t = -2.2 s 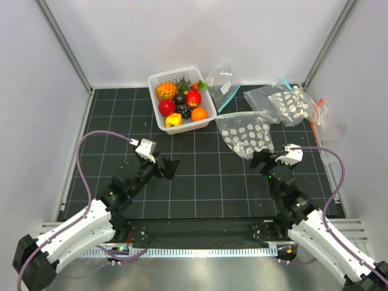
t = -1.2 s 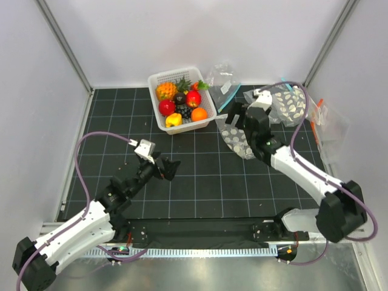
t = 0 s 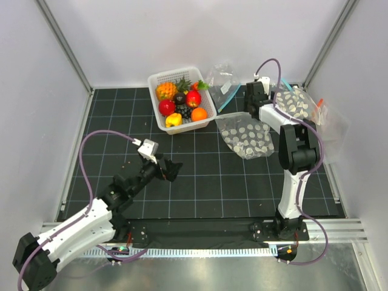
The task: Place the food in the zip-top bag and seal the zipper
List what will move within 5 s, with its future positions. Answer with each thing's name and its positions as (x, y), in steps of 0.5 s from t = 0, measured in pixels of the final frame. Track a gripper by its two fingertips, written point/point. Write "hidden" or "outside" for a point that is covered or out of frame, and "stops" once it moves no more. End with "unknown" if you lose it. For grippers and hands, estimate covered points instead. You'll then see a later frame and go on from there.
clear zip-top bag with blue zipper: (269, 100) (271, 99) (262, 99) (242, 99) (233, 134) (235, 150) (235, 150) (235, 150) (235, 152) (232, 155) (224, 163)
robot's left gripper: (163, 154)/(181, 162) (164, 155)/(182, 163) (165, 155)/(183, 163) (159, 152)/(178, 157) (153, 151)/(173, 154) (159, 155)/(178, 159) (163, 157)/(181, 162) (162, 157)/(181, 162) (163, 157)/(181, 162) (175, 140)/(193, 146) (190, 133)/(206, 145)
robot's right gripper: (253, 108)/(270, 109) (258, 107)/(269, 107) (266, 104)/(266, 104) (250, 109)/(250, 109) (223, 152)/(240, 147) (232, 145)/(250, 144) (261, 137)/(276, 146) (264, 138)/(274, 146) (265, 143)/(266, 144) (257, 134)/(257, 134) (240, 135)/(240, 135)

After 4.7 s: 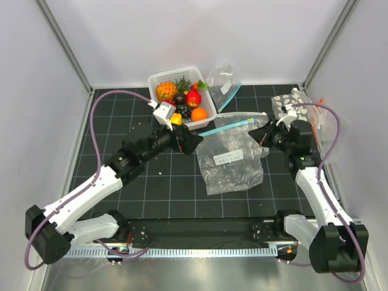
clear zip-top bag with blue zipper: (230, 156) (221, 166) (217, 170) (216, 172) (216, 169) (214, 159) (207, 145) (206, 146) (209, 148) (213, 148) (212, 146)
robot's left gripper: (185, 128)/(202, 137) (196, 138)/(206, 148) (192, 147)/(202, 156) (190, 148)/(199, 155) (197, 152)/(198, 153) (199, 150)/(199, 150) (199, 137)/(199, 137) (205, 143)/(205, 143) (204, 142)/(210, 145) (195, 129)/(213, 136) (205, 135)/(205, 135)
robot's right gripper: (250, 132)/(250, 132) (231, 142)/(231, 142) (230, 143)/(230, 143) (230, 143)/(230, 143) (230, 142)/(230, 142) (222, 127)/(233, 125) (213, 128)/(226, 129) (204, 130)/(218, 132) (213, 130)/(213, 130) (222, 132)/(222, 132) (224, 136)/(227, 136)

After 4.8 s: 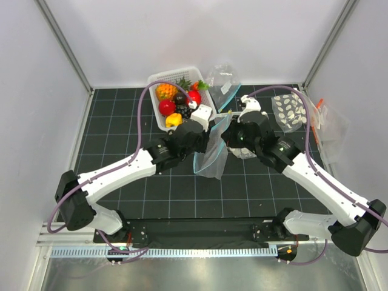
clear zip-top bag with blue zipper: (212, 148) (212, 142) (213, 136) (229, 136) (242, 143) (246, 152) (249, 152) stops
orange: (199, 115) (199, 115) (199, 115) (199, 115) (199, 115) (199, 115) (199, 115) (199, 115) (199, 115) (198, 116) (196, 107)
robot's left gripper: (203, 136)/(208, 138) (203, 131)/(203, 131) (201, 129)/(202, 129) (211, 128)/(211, 128) (227, 139)/(227, 139) (221, 149)/(221, 149) (212, 142)/(230, 144) (182, 114)/(202, 112) (188, 112)/(207, 114) (192, 116)/(204, 116) (189, 109)/(203, 109)
robot's right gripper: (223, 135)/(223, 135) (222, 138)/(229, 138) (230, 137)/(231, 137) (244, 137)/(244, 137) (257, 138)/(258, 138) (259, 141)/(259, 141) (250, 141)/(250, 141) (248, 137)/(248, 137) (248, 139)/(249, 139) (250, 141)/(250, 141) (249, 143)/(250, 143)

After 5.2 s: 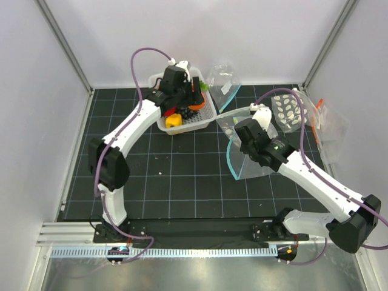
clear zip-top bag with blue zipper: (250, 155) (247, 154) (252, 155) (248, 155) (241, 152) stops
orange: (196, 102) (223, 136) (228, 140) (233, 138) (239, 152) (250, 164) (259, 164) stops
dark red apple: (167, 107) (167, 107) (167, 107) (167, 107) (167, 107) (167, 107) (167, 107) (167, 107) (168, 108) (178, 112) (206, 128)
robot's left gripper: (189, 101)/(203, 100) (215, 134)/(228, 136) (221, 139)/(234, 141) (224, 138)/(238, 140) (226, 141)/(242, 144) (220, 135)/(241, 141) (175, 99)/(197, 101) (161, 100)/(180, 105) (161, 104)/(175, 107) (164, 94)/(181, 94) (202, 122)/(217, 125)
robot's right gripper: (248, 143)/(249, 143) (246, 141)/(246, 141) (246, 142)/(246, 142) (246, 142)/(246, 142) (245, 142)/(245, 142) (247, 139)/(247, 139) (247, 139)/(248, 139) (247, 139)/(247, 139) (245, 140)/(245, 140) (244, 141)/(244, 141) (242, 138)/(242, 138)

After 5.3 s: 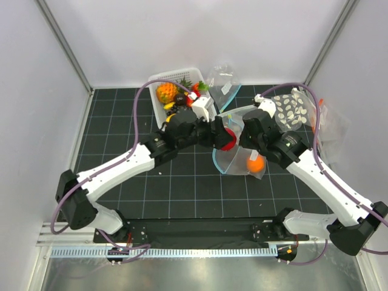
dark red apple: (226, 139) (231, 154) (238, 160) (239, 160) (238, 161) (238, 161) (238, 161) (238, 161) (239, 161) (242, 162) (244, 164)
dark purple plum: (180, 99) (180, 99) (180, 99) hidden hidden hidden hidden (206, 132) (216, 143) (223, 153) (228, 162)
robot's left gripper: (217, 133)/(232, 137) (223, 141)/(241, 146) (218, 132)/(238, 139) (179, 105)/(201, 106) (174, 98)/(193, 100) (174, 99)/(185, 100) (171, 103)/(183, 102) (197, 131)/(209, 133) (210, 143)/(221, 148) (228, 143)/(240, 148) (222, 138)/(241, 146)

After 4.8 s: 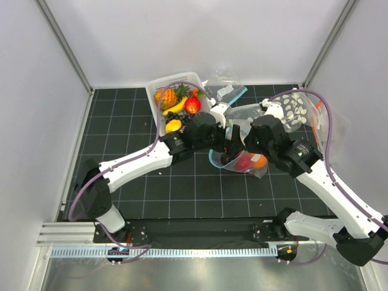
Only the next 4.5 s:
yellow bell pepper: (173, 126) (173, 126) (173, 128) (173, 128) (173, 127) (176, 121) (179, 114) (189, 114) (213, 135) (234, 152)
robot's left gripper: (225, 139)/(244, 147) (198, 124)/(219, 131) (167, 119)/(187, 121) (171, 122)/(184, 124) (166, 119)/(185, 121) (165, 130)/(183, 133) (168, 128)/(182, 129) (179, 117)/(194, 118) (209, 146)/(223, 154) (223, 151)/(237, 158)

